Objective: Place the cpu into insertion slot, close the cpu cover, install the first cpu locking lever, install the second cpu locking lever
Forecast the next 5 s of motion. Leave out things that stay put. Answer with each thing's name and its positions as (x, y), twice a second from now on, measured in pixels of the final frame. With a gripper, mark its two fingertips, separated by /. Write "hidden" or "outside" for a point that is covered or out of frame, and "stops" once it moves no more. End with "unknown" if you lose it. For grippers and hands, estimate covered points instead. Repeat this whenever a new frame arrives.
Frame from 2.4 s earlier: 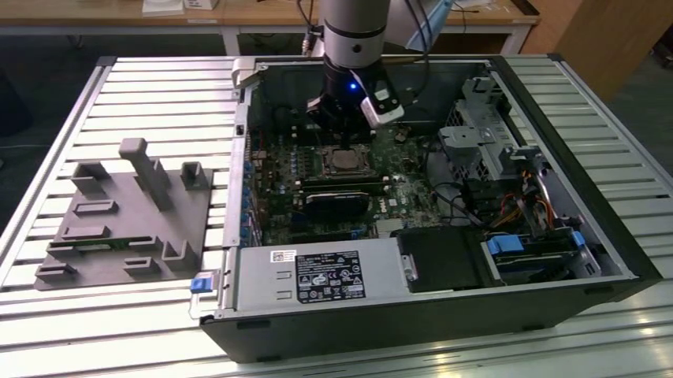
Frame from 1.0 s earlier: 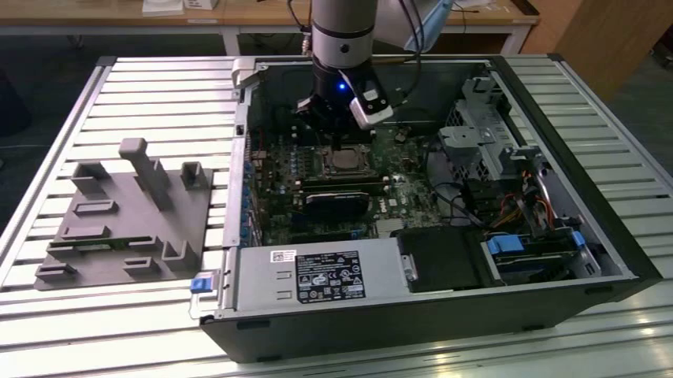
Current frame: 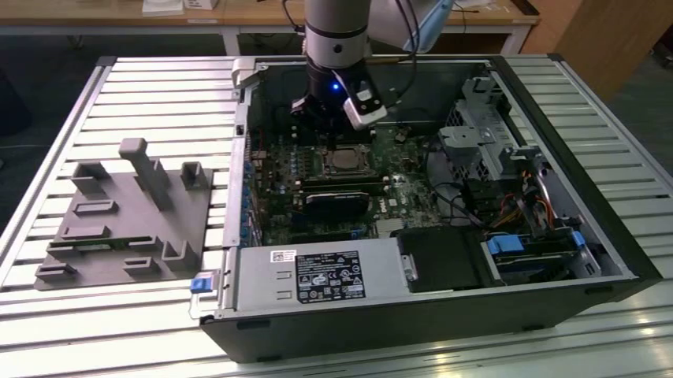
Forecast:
gripper: (332, 154)/(332, 154) (329, 154)/(328, 154) (325, 155)/(324, 155) (320, 155)/(320, 155) (316, 155)/(315, 155) (312, 155)/(312, 155) (311, 155)/(311, 155) (310, 152)/(310, 152) (309, 150)/(309, 150) stops

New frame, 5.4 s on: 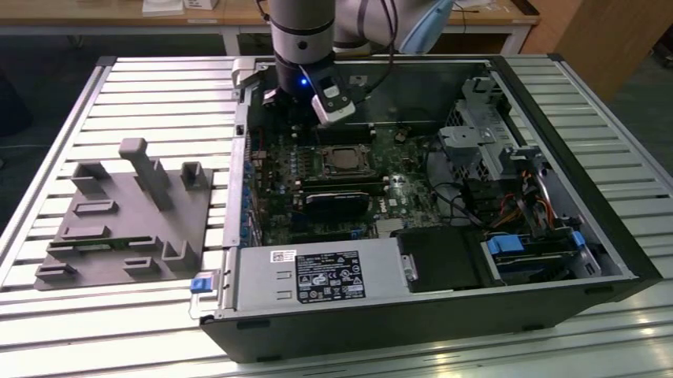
metal cpu locking lever: (309, 134) (309, 134) (310, 134) (311, 134) (312, 134) (313, 133) (319, 133) (324, 132) (340, 138) stops
gripper: (309, 144)/(309, 144) (308, 141)/(308, 141) (307, 138)/(306, 138) (306, 136)/(306, 136) (307, 136)/(306, 136) (309, 136)/(309, 136) (315, 136)/(315, 136) (322, 135)/(322, 135) (329, 135)/(328, 135) (335, 135)/(334, 135) (340, 134)/(339, 134)

